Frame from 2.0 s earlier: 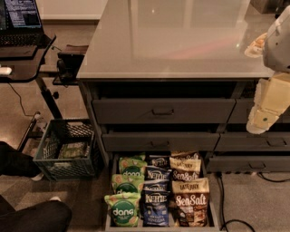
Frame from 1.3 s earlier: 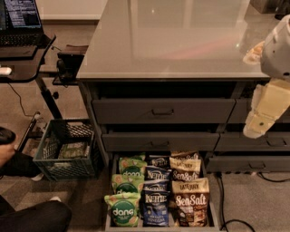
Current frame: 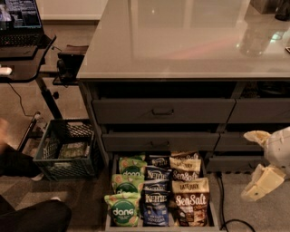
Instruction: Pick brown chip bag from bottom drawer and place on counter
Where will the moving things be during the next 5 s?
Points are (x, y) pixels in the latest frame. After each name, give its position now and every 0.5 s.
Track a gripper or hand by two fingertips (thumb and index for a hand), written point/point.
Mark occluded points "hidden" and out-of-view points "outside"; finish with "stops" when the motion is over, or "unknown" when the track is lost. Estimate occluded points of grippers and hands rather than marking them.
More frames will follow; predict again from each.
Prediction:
robot gripper: (245, 135)/(246, 198) (241, 144)/(244, 205) (229, 153)/(231, 211) (217, 160)/(217, 214) (215, 160)/(212, 212) (212, 161)/(206, 210) (210, 159)/(203, 206) (209, 159)/(203, 204) (210, 159)/(203, 204) (210, 161)/(204, 205) (212, 162)/(206, 205)
human hand: (1, 127)/(7, 122) (1, 130)/(5, 125) outside outside outside (8, 143)/(26, 130) (5, 145)/(26, 134) outside outside outside outside

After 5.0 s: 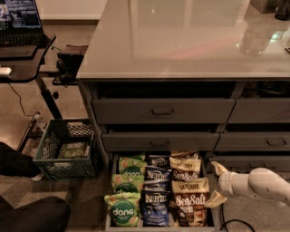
robot gripper: (212, 162)/(206, 205) (210, 164)/(205, 206) (208, 164)/(204, 207) (209, 167)/(204, 206) (207, 169)/(203, 202) (205, 172)/(202, 204) (204, 174)/(202, 206) (203, 174)/(200, 208) (201, 174)/(198, 208) (199, 176)/(197, 210) (198, 178)/(196, 213)
human hand: outside (1, 170)/(5, 157) (0, 170)/(3, 159) outside outside (0, 170)/(2, 161) (1, 173)/(5, 160) (1, 173)/(4, 162) (0, 174)/(2, 166) (0, 176)/(3, 167) (1, 178)/(4, 167)

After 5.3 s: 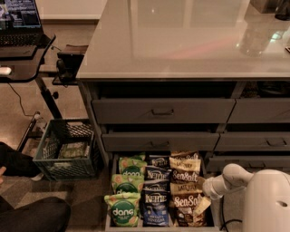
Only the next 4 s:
brown chip bag: (189, 205) (188, 205) (188, 205) (189, 204) (189, 203) (189, 201) (188, 197) (191, 193) (194, 189)
robot gripper: (197, 179)/(195, 214) (195, 183)/(192, 207) (194, 186)/(191, 203) (193, 188)/(191, 201) (193, 190)/(191, 199) (193, 190)/(191, 199) (193, 188)/(192, 198) (198, 185)/(196, 194) (203, 182)/(201, 190)

